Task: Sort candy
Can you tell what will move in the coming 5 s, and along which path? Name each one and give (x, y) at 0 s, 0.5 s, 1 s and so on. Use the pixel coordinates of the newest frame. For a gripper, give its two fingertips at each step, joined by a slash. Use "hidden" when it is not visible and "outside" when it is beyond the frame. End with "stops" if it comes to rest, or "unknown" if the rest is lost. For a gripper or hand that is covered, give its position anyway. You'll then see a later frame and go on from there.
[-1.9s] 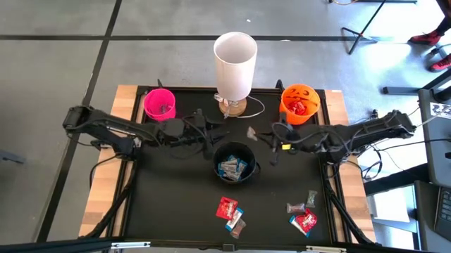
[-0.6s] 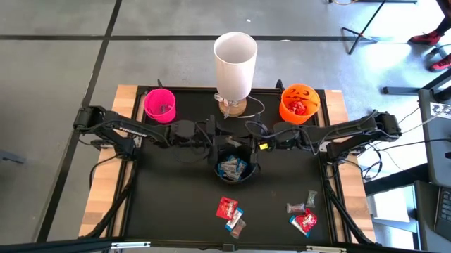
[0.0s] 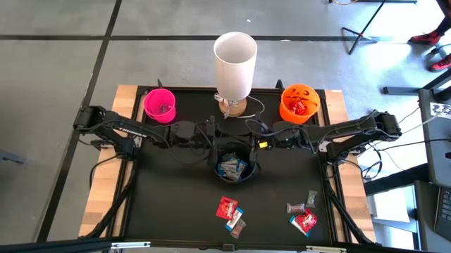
black bucket: (234, 162) (234, 162) (234, 162) (233, 162) (230, 165) (228, 166) (229, 158) (229, 149) (231, 143) (233, 138) (228, 137)
grey wrapped candy: (230, 157) (230, 157) (230, 157) (229, 157) (229, 160) (232, 158) (232, 149) (230, 143) hidden hidden hidden
left gripper: (233, 141)/(233, 134) (229, 144)/(231, 137) (225, 147)/(228, 141) (221, 152)/(223, 148) (217, 154)/(219, 152) (216, 154)/(218, 151) (216, 148)/(218, 146) (216, 142)/(219, 140) (218, 140)/(220, 139) (219, 138)/(222, 137) (214, 137)/(216, 136)
right gripper: (232, 145)/(233, 135) (233, 145)/(232, 136) (234, 146)/(232, 137) (234, 146)/(232, 138) (235, 146)/(232, 138) (235, 146)/(232, 138) (235, 146)/(232, 138) (233, 148)/(231, 140) (230, 152)/(228, 144) (227, 155)/(225, 148) (226, 155)/(226, 147)

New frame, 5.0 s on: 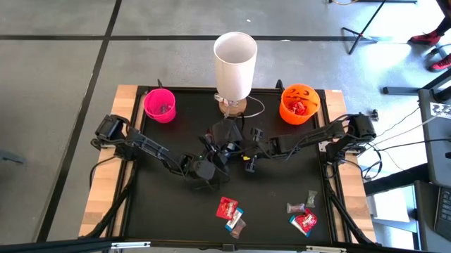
left gripper: (214, 137)/(216, 136) (216, 138)/(218, 137) (220, 139)/(222, 138) (223, 140)/(225, 138) (224, 140)/(226, 138) (225, 140)/(227, 138) (225, 140)/(227, 138) (226, 140)/(228, 139) stops
right gripper: (225, 155)/(225, 147) (228, 153)/(233, 144) (235, 152)/(241, 143) (232, 146)/(238, 139) (230, 141)/(236, 135) (238, 151)/(245, 144) (234, 147)/(240, 141) (231, 143)/(237, 137) stops

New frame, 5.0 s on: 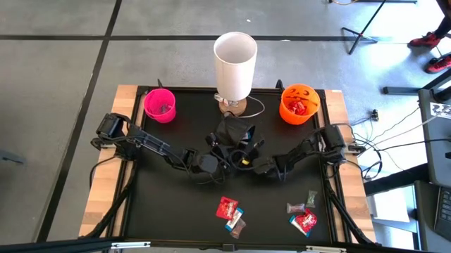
black bucket: (235, 134) (236, 133) (236, 132) (237, 131) (237, 131) (237, 131) (237, 130) (236, 128) (238, 130) (244, 150) (239, 164)
grey wrapped candy: hidden (244, 140) (261, 141) (266, 157) (271, 168) stops
left gripper: (228, 143)/(230, 141) (230, 144)/(232, 142) (232, 145)/(233, 143) (235, 145)/(237, 143) (236, 145)/(237, 143) (237, 143)/(234, 139) (241, 138)/(234, 134) (244, 135)/(240, 132) (245, 136)/(242, 134) (247, 144)/(244, 142) (240, 151)/(237, 150)
right gripper: (232, 141)/(234, 138) (248, 142)/(250, 140) (267, 143)/(269, 141) (268, 155)/(271, 153) (268, 161)/(273, 151) (269, 158)/(273, 148) (269, 156)/(274, 147) stops

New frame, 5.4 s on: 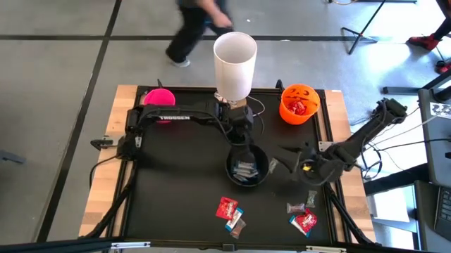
black bucket: (247, 165) (243, 163) (239, 163) (239, 159) stops
left gripper: (246, 148)/(243, 148) (238, 147)/(235, 147) (229, 146)/(227, 145) (225, 144)/(226, 142) (218, 142)/(225, 136) (211, 142)/(218, 132) (211, 140)/(210, 132) (208, 136)/(207, 129) (208, 132)/(206, 125) stops
right gripper: (273, 157)/(278, 145) (277, 158)/(283, 148) (281, 159)/(286, 148) (282, 156)/(288, 145) (280, 155)/(287, 144) (276, 157)/(281, 147) (275, 160)/(279, 148) (276, 161)/(283, 149) (275, 164)/(283, 152) (275, 166)/(282, 155) (275, 167)/(280, 156)

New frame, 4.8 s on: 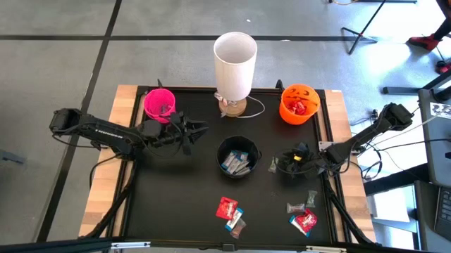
grey wrapped candy: (273, 164) (273, 164) (273, 164) (273, 163) (273, 161) (273, 160) (276, 144) (272, 124) (258, 120) (244, 116) (230, 112)
left gripper: (209, 129)/(206, 122) (209, 129)/(206, 123) (209, 129)/(206, 123) (209, 129)/(206, 124) (209, 130)/(206, 124) (209, 131)/(206, 125) (209, 136)/(206, 129) (215, 138)/(213, 131) (219, 131)/(217, 124) (224, 123)/(221, 116) (228, 116)/(225, 109)
right gripper: (275, 167)/(281, 155) (275, 167)/(279, 157) (275, 165)/(276, 161) (275, 164)/(276, 160) (275, 162)/(276, 159) (275, 161)/(276, 158) (279, 148)/(280, 145) (275, 128)/(276, 125) (261, 121)/(262, 119) (246, 115)/(247, 112) (232, 108)/(233, 105)

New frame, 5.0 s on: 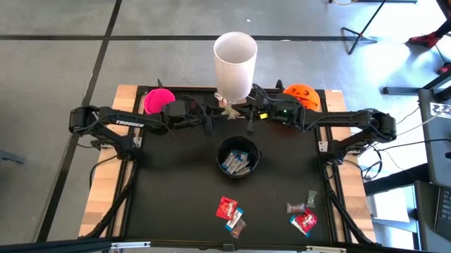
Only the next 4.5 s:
grey wrapped candy: (230, 112) (230, 120) (227, 131) stops
left gripper: (228, 116)/(225, 109) (226, 121)/(226, 115) (221, 130)/(224, 124) (221, 135)/(224, 130) (221, 139)/(224, 134) (222, 148)/(225, 143) (223, 150)/(225, 145) (225, 146)/(224, 136) (212, 133)/(218, 126) (224, 140)/(228, 135)
right gripper: (232, 108)/(233, 105) (233, 111)/(238, 102) (236, 116)/(246, 98) (239, 125)/(247, 108) (243, 135)/(247, 122) (247, 145)/(247, 135) (250, 145)/(249, 136) (252, 144)/(251, 134) (251, 143)/(251, 133) (249, 139)/(251, 129)

